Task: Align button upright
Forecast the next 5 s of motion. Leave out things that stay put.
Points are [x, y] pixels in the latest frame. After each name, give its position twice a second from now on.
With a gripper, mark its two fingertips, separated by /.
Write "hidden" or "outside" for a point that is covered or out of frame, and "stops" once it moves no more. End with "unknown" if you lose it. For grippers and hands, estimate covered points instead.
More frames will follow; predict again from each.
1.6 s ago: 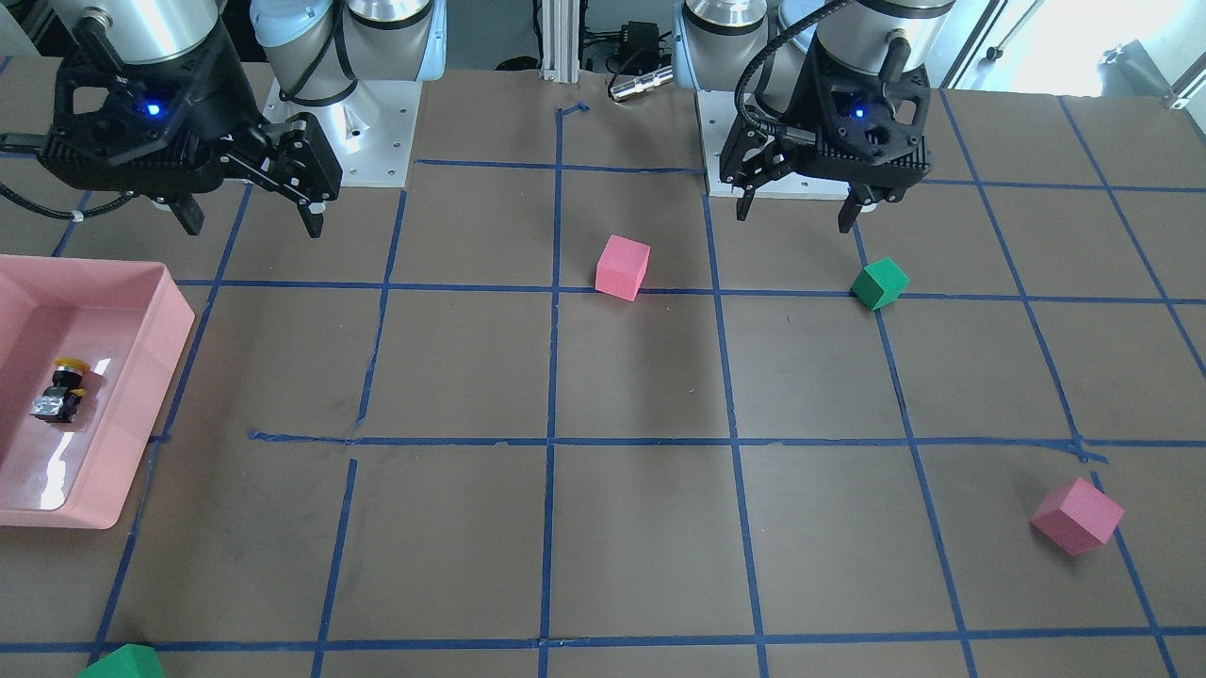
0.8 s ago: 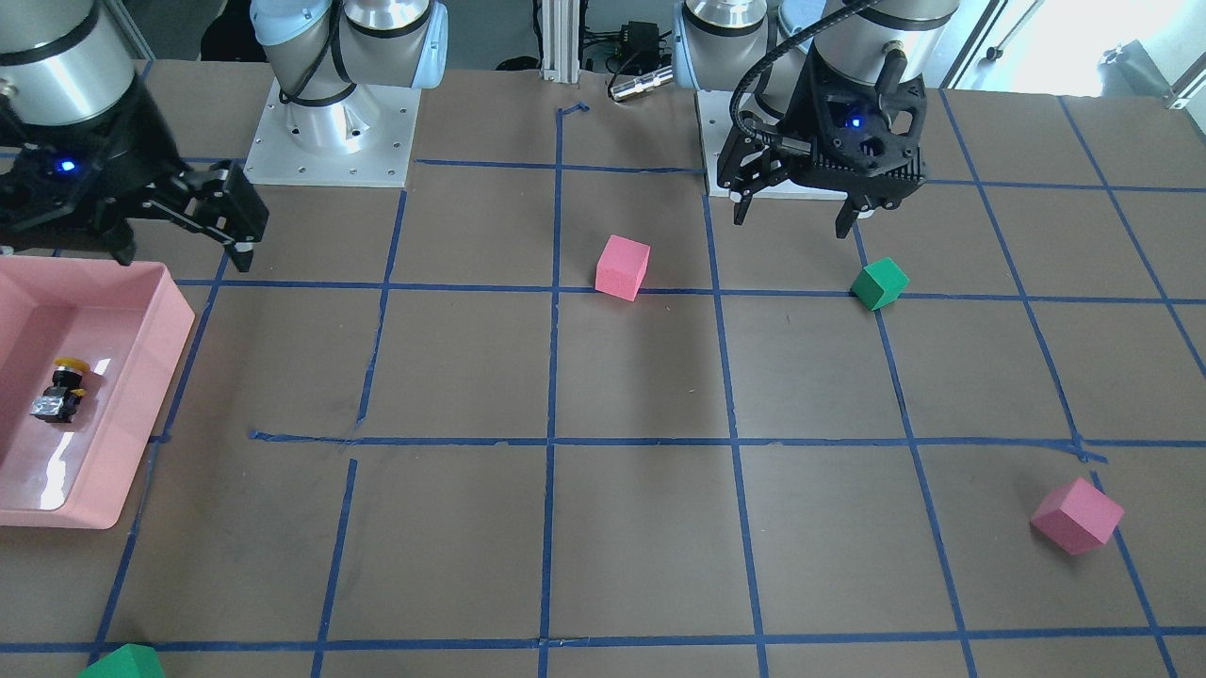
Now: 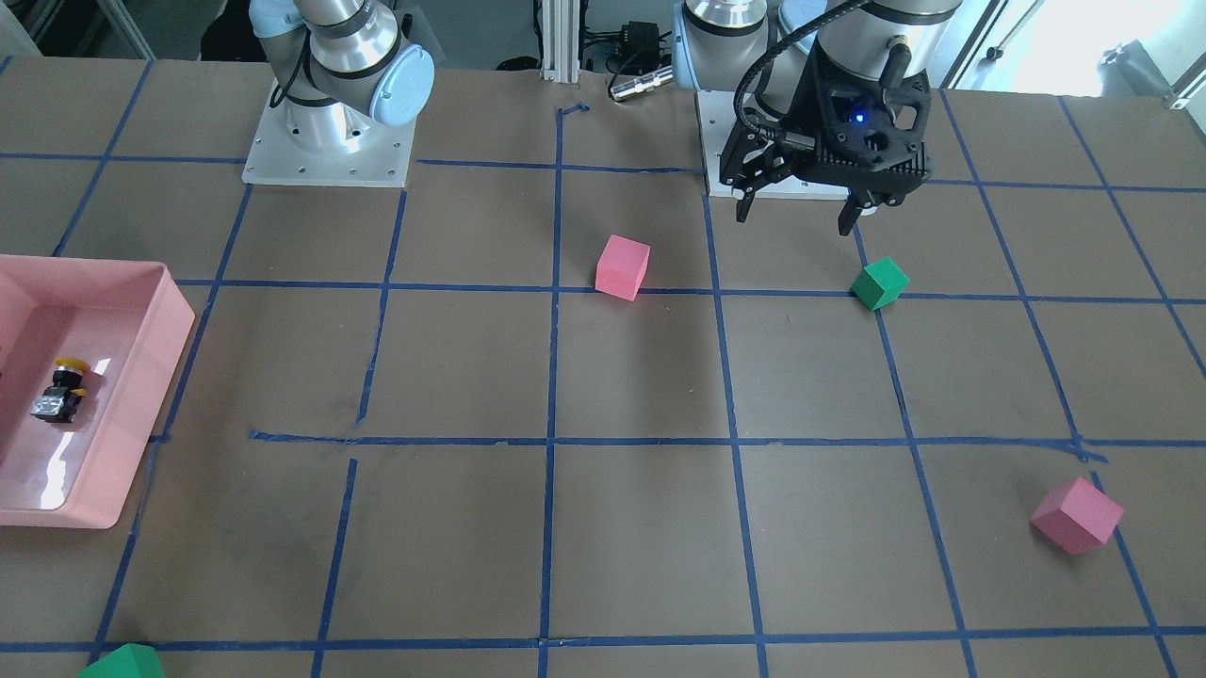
yellow-capped black push button: [60, 392] [60, 392] [60, 392] [60, 392] [60, 392] [60, 392] [60, 392] [60, 392] [60, 392] [60, 392] [38, 382]
robot's right gripper: outside [47, 403]/outside [58, 408]/outside [68, 412]/outside [74, 413]/[5, 404] [86, 409]/[19, 401] [88, 408]/[22, 400] [99, 405]/[37, 397] [97, 404]/[51, 399] [82, 402]/[53, 400] [63, 406]/[32, 404]

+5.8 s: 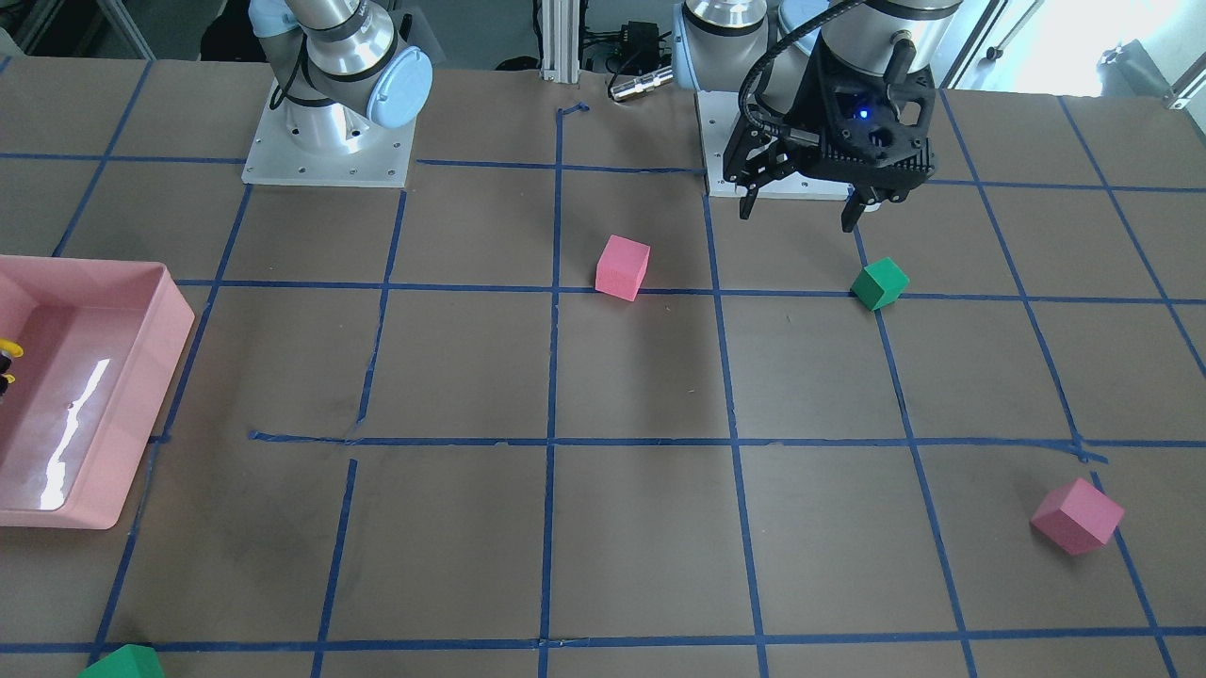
yellow-capped black push button: [2, 367] hidden hidden hidden hidden hidden hidden hidden [562, 424] stops
robot's right gripper: [4, 391]/outside [132, 417]/[94, 415] [373, 432]/[338, 429] [514, 431]/[481, 430] [570, 426]/[540, 427] [577, 433]/[548, 434] [577, 430]/[549, 430] [583, 423]/[541, 423] [588, 402]/[518, 408] [479, 334]/[395, 338] [359, 257]/[265, 260]

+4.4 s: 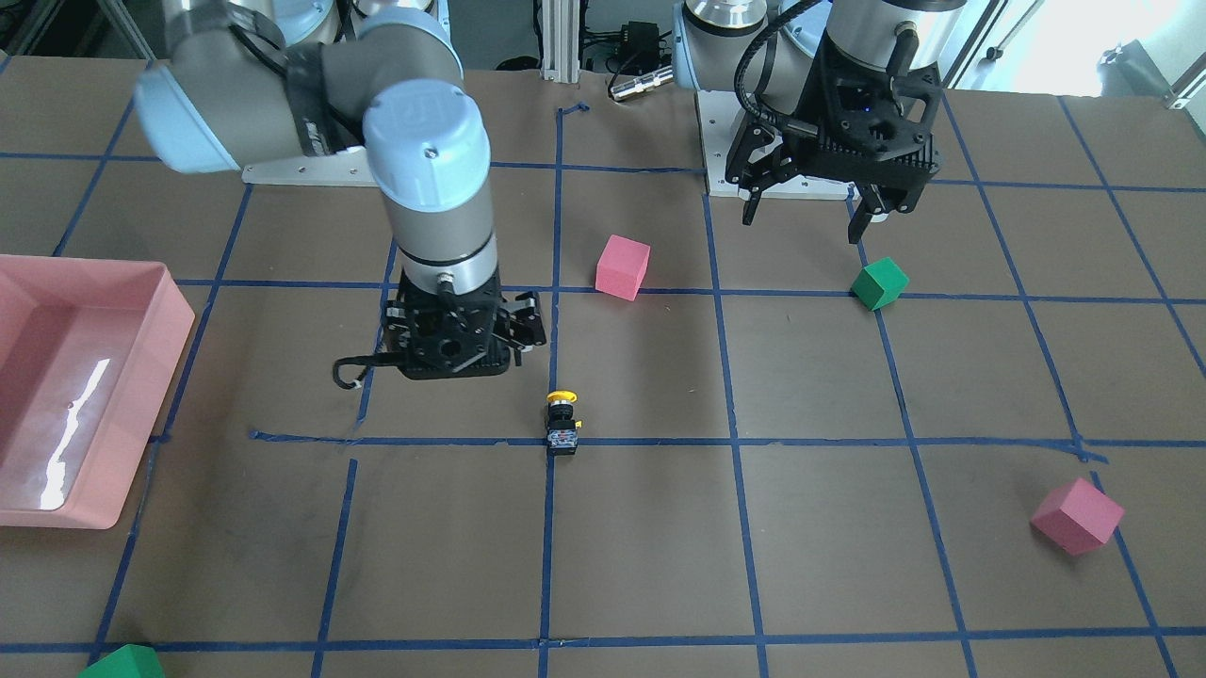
robot's left gripper: [845, 236]/[748, 221] [844, 216]/[745, 200] [827, 231]/[735, 217] [798, 278]/[714, 269] [746, 324]/[664, 320] [696, 348]/[617, 345] [638, 363]/[566, 365] [607, 390]/[543, 392] [586, 397]/[525, 396] [583, 404]/[528, 402] [584, 407]/[536, 406]
robot's right gripper: [513, 355]/[432, 361] [377, 267]/[285, 270] [333, 236]/[235, 242] [334, 233]/[235, 240] [334, 236]/[236, 244] [335, 237]/[236, 245] [336, 239]/[238, 246] [343, 239]/[247, 248] stops

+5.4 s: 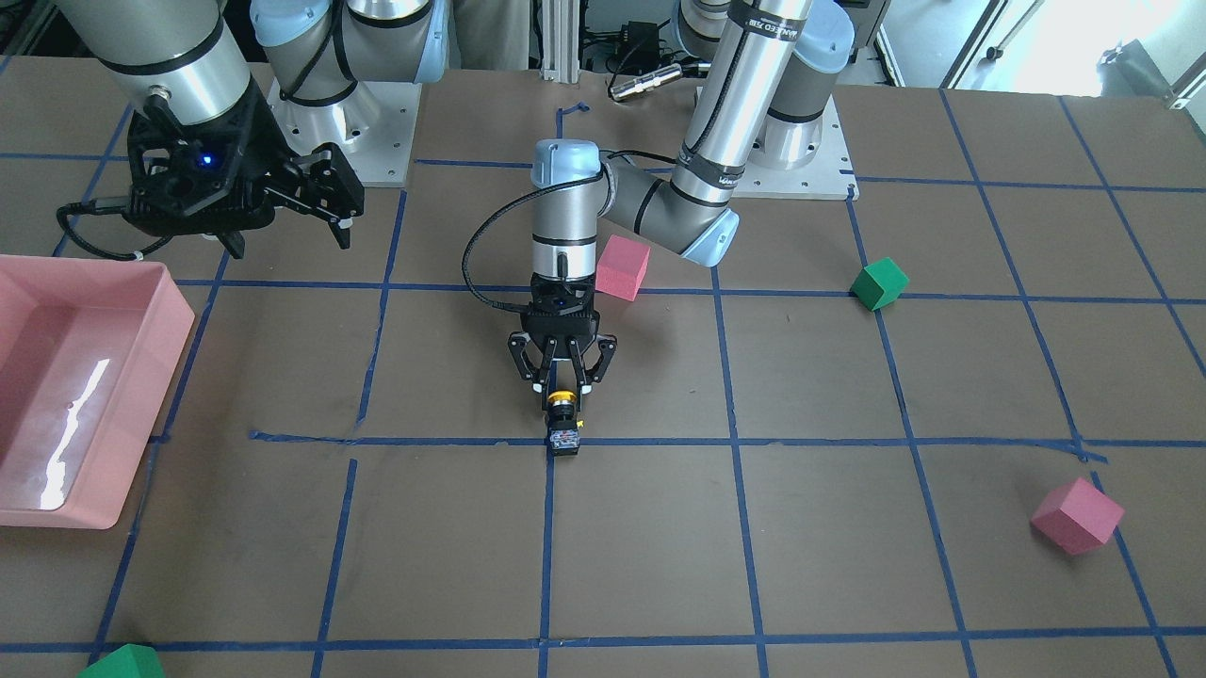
yellow-capped black push button: [562, 424] [572, 415] [582, 406] [584, 402] [563, 411] [543, 420] stops
robot's left gripper: [577, 409]/[548, 409] [610, 420]/[580, 421] [625, 394]/[593, 400] [574, 374]/[547, 388] [549, 401]/[530, 422] [542, 400]/[524, 422] [545, 402]/[527, 424] [577, 395]/[533, 441] [627, 351]/[569, 389] [734, 245]/[650, 250] [830, 201]/[734, 194]

